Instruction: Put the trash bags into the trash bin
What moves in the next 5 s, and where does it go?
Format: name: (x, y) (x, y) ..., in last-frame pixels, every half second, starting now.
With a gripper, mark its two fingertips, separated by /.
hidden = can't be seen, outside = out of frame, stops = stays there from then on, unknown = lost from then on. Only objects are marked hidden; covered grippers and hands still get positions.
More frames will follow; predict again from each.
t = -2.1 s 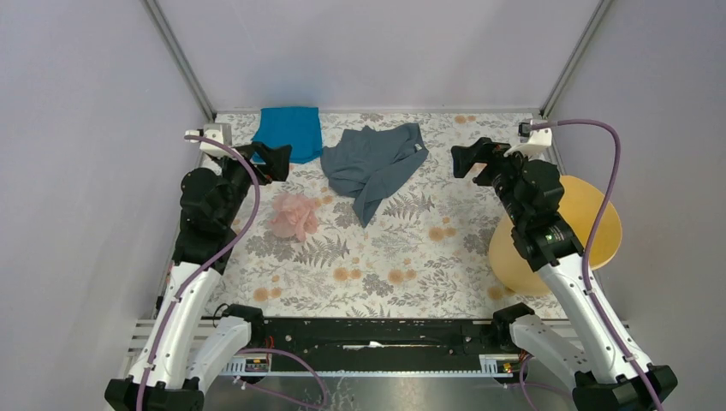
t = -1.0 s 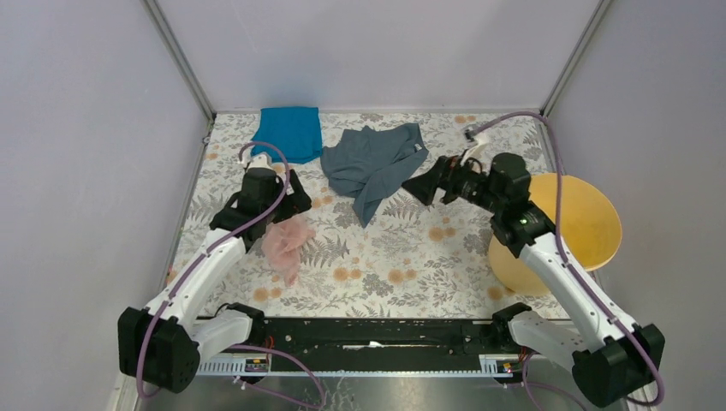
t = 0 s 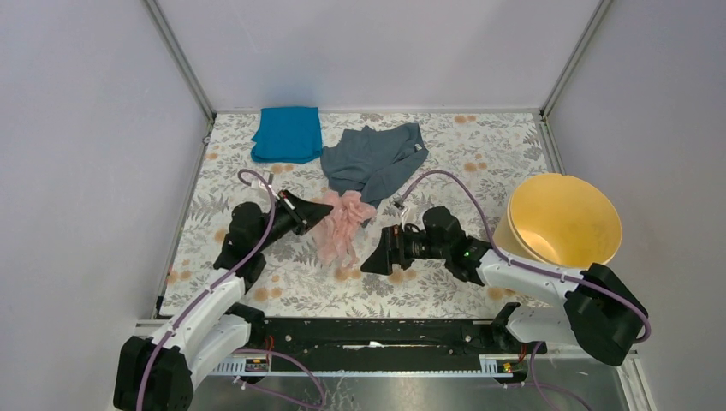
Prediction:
pink plastic trash bag: (343, 225) (341, 206) (338, 207) (344, 212) (345, 224) (351, 228) (362, 238) (357, 254) (345, 268) (332, 284) (352, 267)
robot's left gripper: (332, 206)/(332, 206) (323, 189)/(323, 189) (318, 193)/(318, 193) (308, 203)/(310, 203) (306, 225)/(307, 224) (307, 233)/(308, 233) (300, 237)/(319, 227) (303, 220)/(325, 212) (280, 213)/(304, 202) (276, 220)/(302, 207) (298, 234)/(321, 224)
robot's right gripper: (362, 267)/(376, 260) (357, 243)/(364, 240) (349, 239)/(349, 239) (394, 229)/(394, 229) (400, 222)/(400, 222) (417, 201)/(417, 201) (401, 208)/(401, 208) (385, 253)/(385, 253) (334, 218)/(334, 218) (385, 270)/(385, 270) (414, 214)/(414, 214)

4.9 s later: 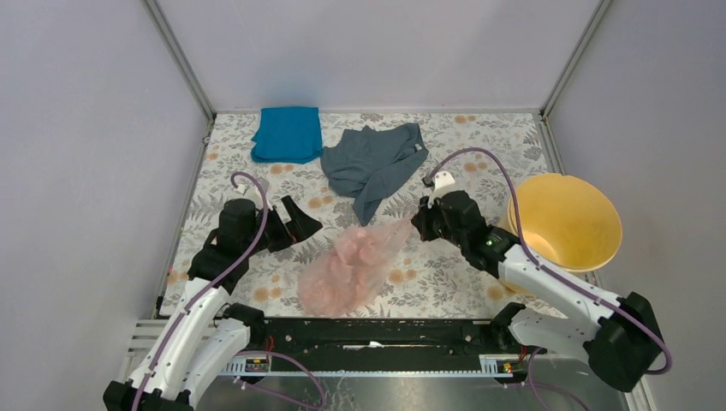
pink plastic trash bag: (351, 268) (365, 262) (365, 262) (365, 264) (367, 265) (368, 261) (352, 238) (318, 178) (301, 92) (330, 123) (326, 59)
robot's left gripper: (297, 234)/(320, 224) (327, 242)/(344, 239) (358, 253)/(364, 254) (354, 254)/(360, 255) (354, 258)/(369, 261) (372, 263)/(375, 263) (335, 225)/(335, 225) (285, 132)/(285, 132) (272, 140)/(272, 140) (241, 52)/(241, 52) (293, 223)/(293, 223)
robot's right gripper: (413, 220)/(413, 220) (420, 208)/(420, 208) (420, 209)/(420, 209) (421, 211)/(421, 211) (419, 214)/(419, 214) (419, 216)/(419, 216) (431, 214)/(431, 214) (373, 131)/(373, 131) (369, 144)/(369, 144) (389, 72)/(389, 72) (377, 212)/(377, 212)

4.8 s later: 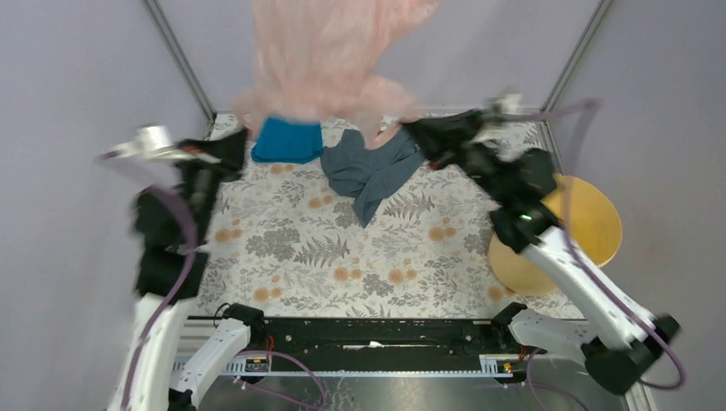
pink plastic trash bag: (329, 54) (322, 65) (311, 109) (314, 130) (317, 153) (306, 155) (300, 157) (284, 206) (318, 246) (331, 260) (332, 257)
robot's left gripper: (252, 128)/(252, 128) (272, 113)/(272, 113) (263, 155)/(263, 155) (217, 109)/(217, 109) (270, 210)/(270, 210) (205, 142)/(205, 142) (253, 169)/(253, 169) (301, 148)/(301, 148) (332, 171)/(332, 171) (339, 174)/(339, 174) (342, 173)/(342, 173)
robot's right gripper: (397, 119)/(397, 119) (368, 116)/(368, 116) (379, 146)/(379, 146) (389, 108)/(389, 108) (375, 202)/(375, 202) (398, 132)/(398, 132) (374, 185)/(374, 185) (339, 174)/(339, 174) (342, 188)/(343, 188) (335, 189)/(341, 181) (326, 189)/(338, 178)

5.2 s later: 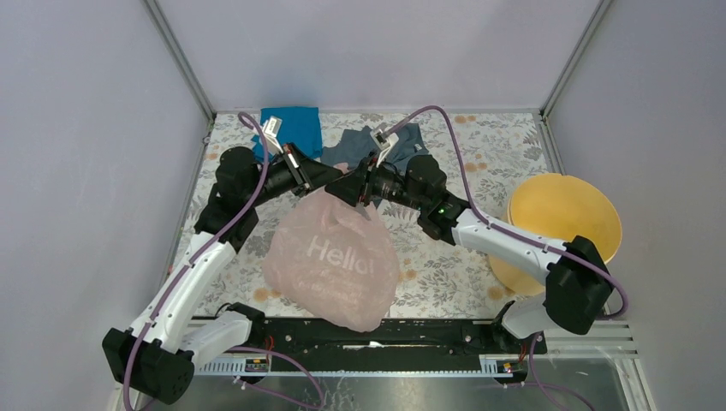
pink plastic trash bag: (332, 255) (355, 228) (499, 135) (584, 173) (635, 218) (635, 233) (625, 227) (592, 221) (523, 197) (499, 186) (487, 179)
yellow trash bin: (554, 233) (554, 233) (554, 233) (554, 233) (554, 233) (554, 233) (552, 234) (518, 225) (483, 222) (471, 219) (469, 216)
robot's left gripper: (342, 172)/(343, 172) (292, 152)/(315, 152) (324, 169)/(343, 165) (420, 211)/(441, 213) (482, 215)/(501, 212) (507, 211)/(520, 208) (511, 206)/(518, 205) (488, 198)/(494, 198) (430, 215)/(435, 214) (415, 212)/(426, 210) (398, 210)/(421, 209)
robot's right gripper: (327, 185)/(332, 180) (381, 157)/(381, 157) (614, 95)/(614, 95) (682, 146)/(682, 146) outside outside (692, 165)/(692, 165) (660, 154)/(660, 154) (512, 114)/(512, 114) (482, 169)/(482, 169) (513, 168)/(513, 168)

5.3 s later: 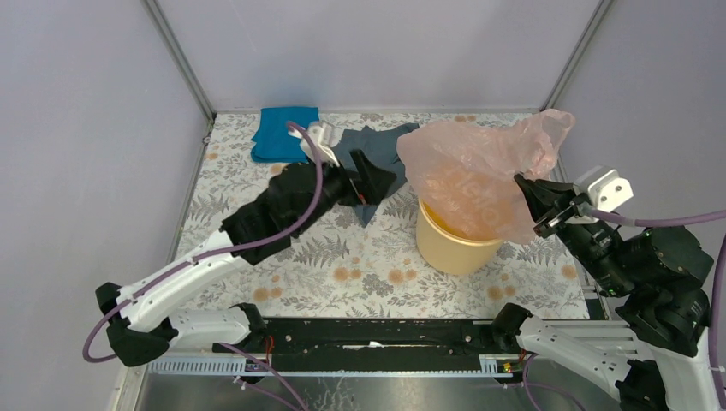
pink plastic trash bag: (480, 174) (484, 177) (502, 184) (502, 183) (493, 180) (490, 187) (481, 182) (469, 172) (467, 172) (473, 170) (475, 171)
robot's left gripper: (363, 174)/(395, 174) (403, 135)/(420, 125) (486, 168)/(495, 172) (448, 182)/(466, 190) (406, 121)/(433, 122) (485, 157)/(495, 160) (452, 180)/(455, 180) (417, 159)/(445, 163) (394, 181)/(416, 197) (460, 216)/(487, 240) (479, 203)/(488, 208)
robot's right gripper: (516, 171)/(516, 171) (511, 181)/(511, 181) (499, 182)/(499, 182) (507, 173)/(507, 173) (465, 204)/(465, 204) (463, 208)/(463, 208) (482, 176)/(482, 176) (444, 151)/(444, 151) (453, 131)/(453, 131) (461, 137)/(461, 137) (460, 141)/(460, 141)

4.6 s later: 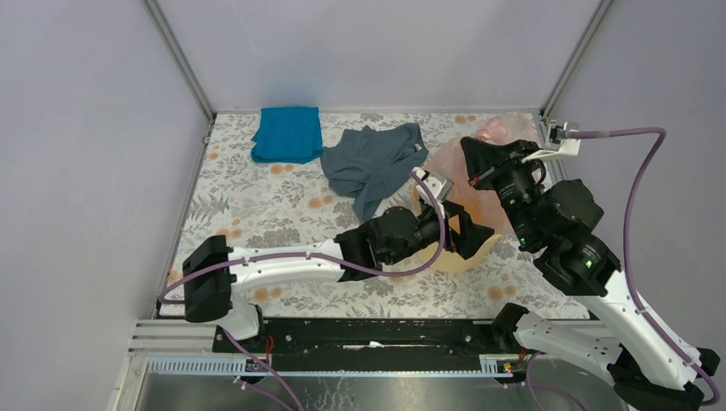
pink plastic trash bag: (475, 169) (475, 171) (458, 187) (456, 193) (453, 200) (453, 207) (457, 205) (462, 198) (464, 200) (461, 194) (461, 194)
robot's left gripper: (464, 208)/(493, 229) (468, 203)/(474, 205) (433, 208)/(436, 209) (418, 214)/(444, 229) (365, 187)/(395, 196) (361, 192)/(390, 204) (360, 199)/(388, 213) (376, 185)/(407, 196) (387, 164)/(413, 172) (405, 169)/(428, 175) (434, 144)/(458, 149)
robot's right gripper: (463, 137)/(463, 137) (462, 143)/(462, 143) (454, 169)/(454, 169) (458, 183)/(458, 183) (441, 196)/(441, 196) (437, 210)/(437, 210) (440, 216)/(440, 216) (449, 173)/(449, 173) (437, 187)/(461, 182) (448, 184)/(456, 183) (452, 185)/(452, 185)

